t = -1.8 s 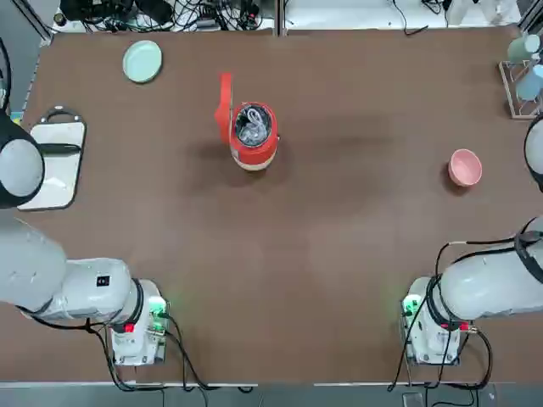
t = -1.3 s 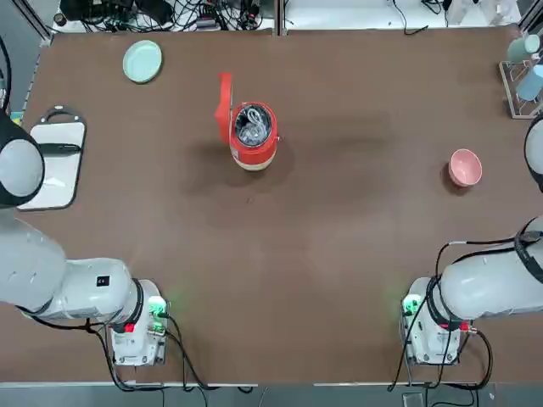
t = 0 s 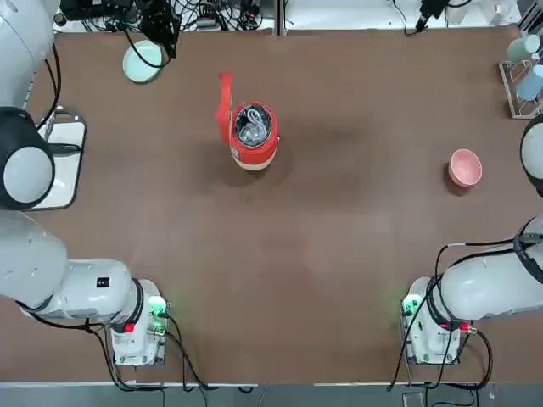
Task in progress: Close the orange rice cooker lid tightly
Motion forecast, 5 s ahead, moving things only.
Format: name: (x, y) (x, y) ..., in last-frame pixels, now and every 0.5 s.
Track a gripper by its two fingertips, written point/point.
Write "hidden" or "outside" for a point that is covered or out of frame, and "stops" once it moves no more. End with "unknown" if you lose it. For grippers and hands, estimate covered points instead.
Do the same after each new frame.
orange rice cooker lid: (224, 109) (224, 109) (224, 109) (238, 112) (251, 116) stops
left gripper: (171, 58)/(175, 56) (198, 71)/(202, 70) (216, 89)/(221, 87) (234, 98)/(238, 97) (251, 108)/(255, 106) (253, 111)/(257, 109) (253, 111)/(257, 109) (254, 111)/(258, 109) (230, 82)/(244, 75) (201, 54)/(224, 44) (165, 36)/(192, 27)
right gripper: (418, 30)/(421, 12) (385, 59)/(387, 40) (365, 81)/(361, 57) (337, 105)/(334, 80) (310, 129)/(307, 103) (297, 142)/(296, 120) (290, 143)/(290, 124) (284, 142)/(285, 125) (282, 142)/(284, 125) (280, 141)/(282, 125) (278, 140)/(281, 125)

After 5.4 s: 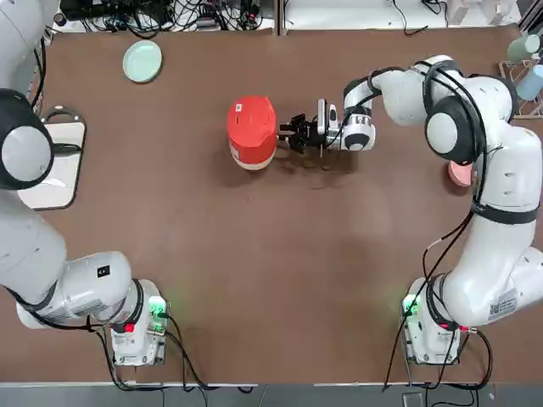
right gripper: (277, 137)/(280, 127) (277, 137)/(280, 127) (277, 137)/(280, 127) (285, 134)/(288, 112) (300, 119)/(302, 96) (327, 102)/(326, 79) (344, 79)/(348, 60) (354, 55)/(363, 45) (357, 42)/(373, 40) (371, 36)/(391, 34) (391, 23)/(412, 20)

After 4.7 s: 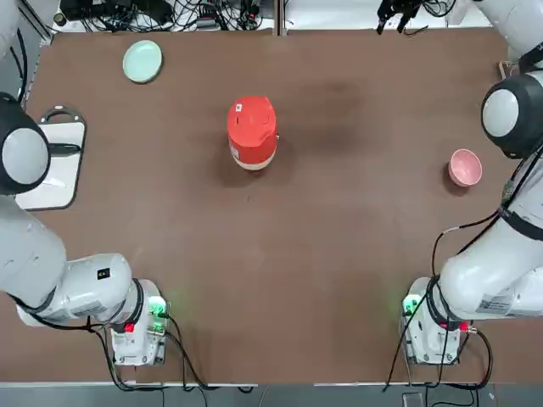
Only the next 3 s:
right gripper: (379, 33)/(400, 31) (399, 17)/(421, 13) (412, 21)/(436, 17) (425, 25)/(451, 21) (436, 28)/(464, 23) (440, 27)/(469, 20) (444, 25)/(473, 17)

